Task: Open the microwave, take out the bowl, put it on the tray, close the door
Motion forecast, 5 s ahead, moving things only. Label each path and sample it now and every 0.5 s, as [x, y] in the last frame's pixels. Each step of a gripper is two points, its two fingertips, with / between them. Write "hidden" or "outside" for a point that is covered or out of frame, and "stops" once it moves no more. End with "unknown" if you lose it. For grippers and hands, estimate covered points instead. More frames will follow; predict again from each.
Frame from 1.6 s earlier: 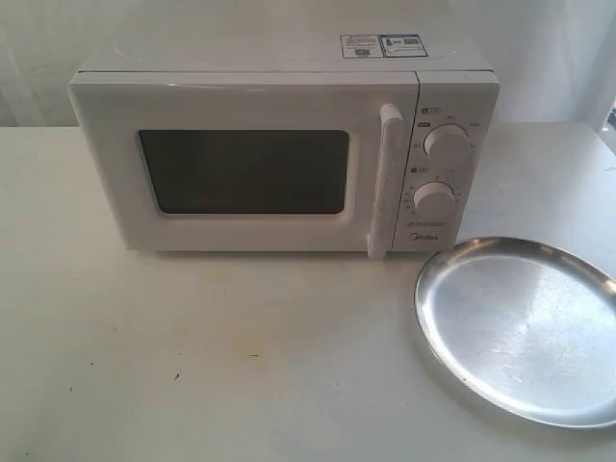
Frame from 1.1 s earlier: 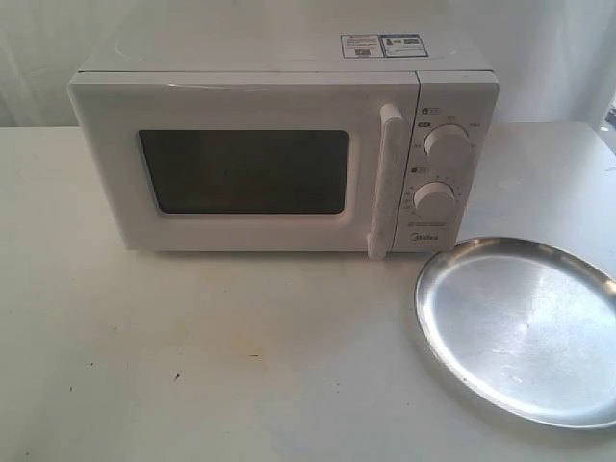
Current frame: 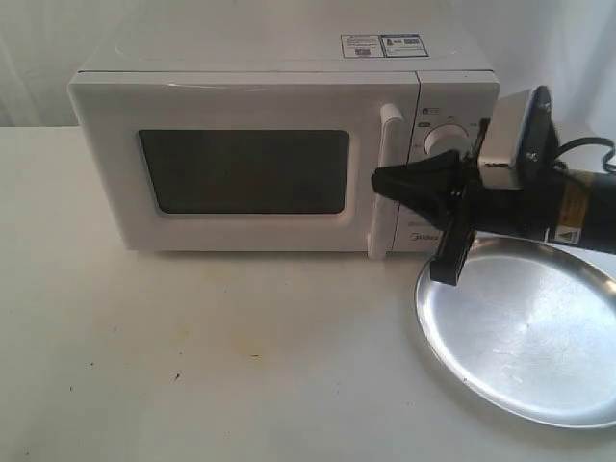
white microwave door: [246, 162] [246, 162] [246, 162] [245, 162] [242, 162] [232, 160] [230, 160] [227, 170] [227, 182] [230, 183] [220, 200]
black robot gripper: [373, 183]/[376, 173] [369, 201]/[379, 176] [364, 220]/[382, 178] [361, 214]/[387, 170] [359, 191]/[394, 156] [355, 182]/[383, 160] [354, 179]/[379, 160] [343, 198]/[359, 178] [335, 237]/[341, 221] [343, 269]/[353, 259] [333, 320]/[343, 303]

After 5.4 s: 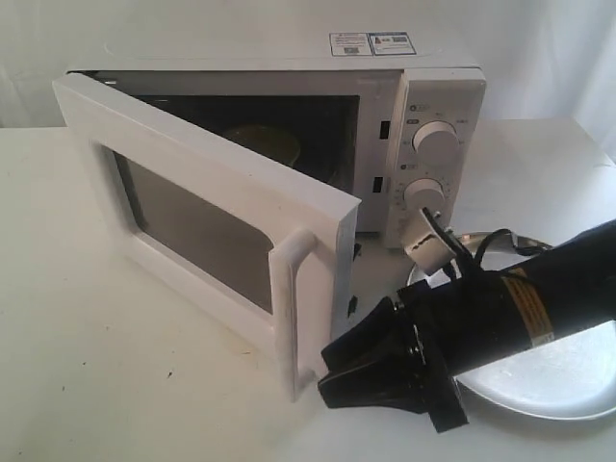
white microwave door: [200, 223] [200, 223] [164, 251] [57, 279] [64, 277] stops
cream bowl: [255, 159] [255, 159] [255, 159] [255, 159] [255, 159] [277, 169] [384, 221] [491, 273] hidden hidden hidden
black robot gripper: [320, 391]/[323, 355] [268, 400]/[260, 320] [244, 324]/[243, 294] [239, 243]/[246, 230] [226, 168]/[244, 147] [241, 174]/[261, 157] [347, 225]/[361, 211] [452, 276]/[460, 266] [447, 274]/[457, 263] [327, 267]/[341, 252] [132, 257]/[149, 236]

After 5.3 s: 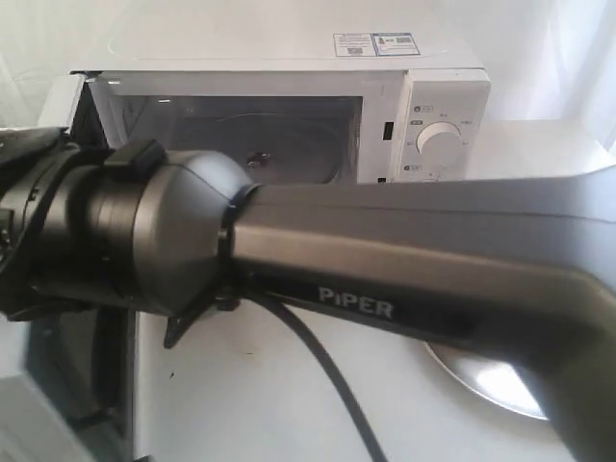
white microwave door: [69, 277] [239, 162] stops
black robot gripper: [14, 250]/[34, 226] [192, 173]/[202, 164] [256, 159]/[266, 151] [411, 145]/[420, 137] outside outside outside outside outside outside outside

